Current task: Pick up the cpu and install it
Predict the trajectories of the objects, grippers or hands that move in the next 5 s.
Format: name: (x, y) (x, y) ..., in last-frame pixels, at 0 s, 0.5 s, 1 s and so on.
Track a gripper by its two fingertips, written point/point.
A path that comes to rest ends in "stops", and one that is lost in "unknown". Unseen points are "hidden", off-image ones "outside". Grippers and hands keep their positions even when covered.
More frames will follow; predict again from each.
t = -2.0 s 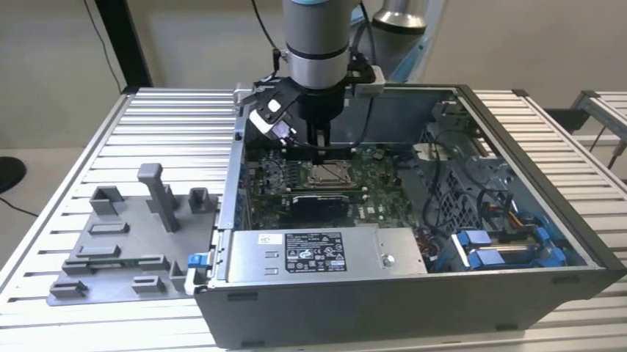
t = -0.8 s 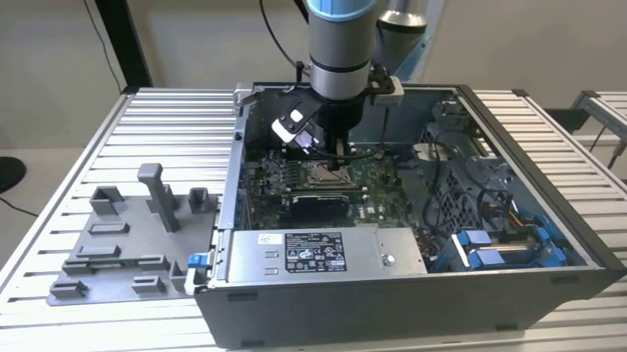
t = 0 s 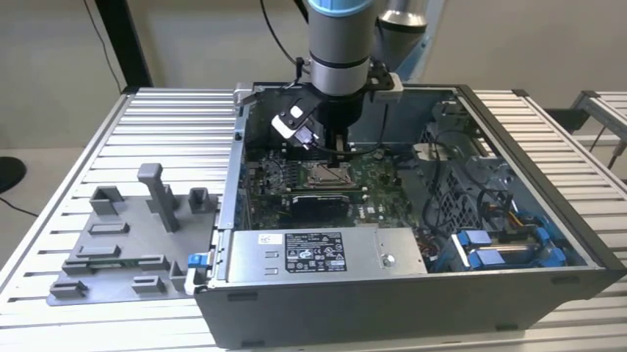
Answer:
gripper: (332, 166)/(332, 166) (325, 165)/(325, 165) (327, 165)/(327, 165) (327, 166)/(327, 166) (326, 166)/(326, 166) (323, 167)/(323, 167) (319, 168)/(319, 168) stops

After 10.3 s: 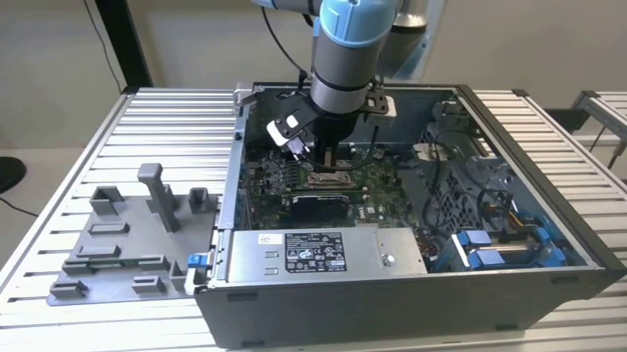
gripper: (318, 171)/(318, 171) (317, 173)/(317, 173) (316, 173)/(316, 173) (312, 176)/(312, 176) (312, 179)/(312, 179) (312, 182)/(312, 182) (312, 185)/(312, 185) (312, 185)/(312, 185) (312, 183)/(312, 183) (310, 183)/(310, 183) (304, 182)/(304, 182)

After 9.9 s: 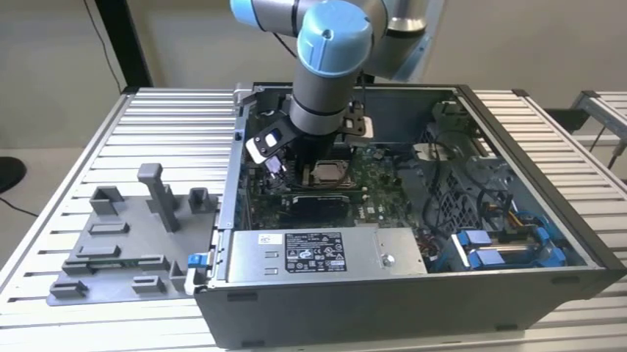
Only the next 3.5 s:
gripper: (298, 183)/(298, 183) (299, 175)/(299, 175) (299, 168)/(299, 168) (301, 171)/(301, 171) (303, 169)/(303, 169) (305, 171)/(305, 171) stops

